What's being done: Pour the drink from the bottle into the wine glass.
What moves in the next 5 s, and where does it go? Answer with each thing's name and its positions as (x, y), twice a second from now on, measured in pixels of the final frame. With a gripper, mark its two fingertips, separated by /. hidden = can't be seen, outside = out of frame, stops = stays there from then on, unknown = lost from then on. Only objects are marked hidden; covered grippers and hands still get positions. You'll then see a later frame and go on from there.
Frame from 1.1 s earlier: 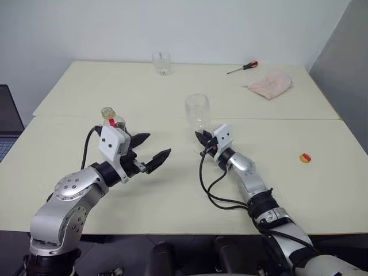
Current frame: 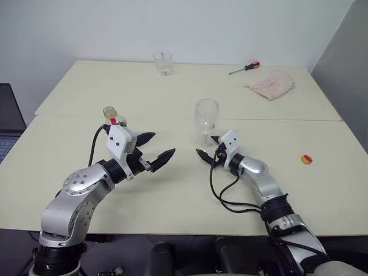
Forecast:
plastic bottle of dark drink: (120, 130) (120, 130) (121, 129) (123, 128) (123, 128) (127, 126) (144, 72) (182, 81) (184, 87) (187, 87) (190, 87)
clear wine glass: (206, 124) (206, 124) (208, 124) (210, 124) (210, 124) (212, 124) stops
left gripper: (155, 133)/(175, 149) (131, 149)/(155, 159) (112, 146)/(140, 150) (109, 134)/(137, 136) (112, 127)/(139, 128) (118, 123)/(137, 123) (137, 71)/(155, 76) (180, 72)/(193, 86) (184, 77)/(190, 93) (189, 76)/(189, 93) (194, 77)/(190, 94)
right gripper: (195, 149)/(210, 136) (245, 131)/(260, 113) (235, 125)/(246, 100) (227, 129)/(235, 102) (227, 131)/(235, 102) (230, 128)/(240, 100) (258, 132)/(274, 109) (250, 138)/(270, 116) (244, 141)/(265, 118) (243, 142)/(265, 120) (244, 144)/(266, 122)

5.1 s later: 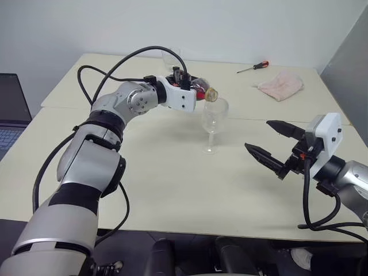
plastic bottle of dark drink: (190, 87) (192, 86) (193, 85) (192, 83) (192, 81) (191, 81) (195, 67) (149, 77) (139, 112) (136, 115) (137, 115)
left gripper: (195, 77)/(190, 94) (198, 76)/(191, 93) (200, 74)/(191, 91) (199, 72)/(190, 89) (199, 71)/(190, 88) (199, 70)/(189, 87) (194, 56)/(197, 75) (143, 79)/(160, 82) (131, 110)/(147, 112) (124, 115)/(150, 117) (116, 123)/(142, 129)
right gripper: (244, 144)/(266, 122) (245, 144)/(266, 122) (246, 145)/(267, 123) (246, 145)/(267, 124) (246, 145)/(267, 124) (246, 145)/(267, 124) (246, 145)/(267, 124) (244, 146)/(265, 123) (234, 147)/(252, 121) (231, 148)/(248, 122) (237, 148)/(251, 123)

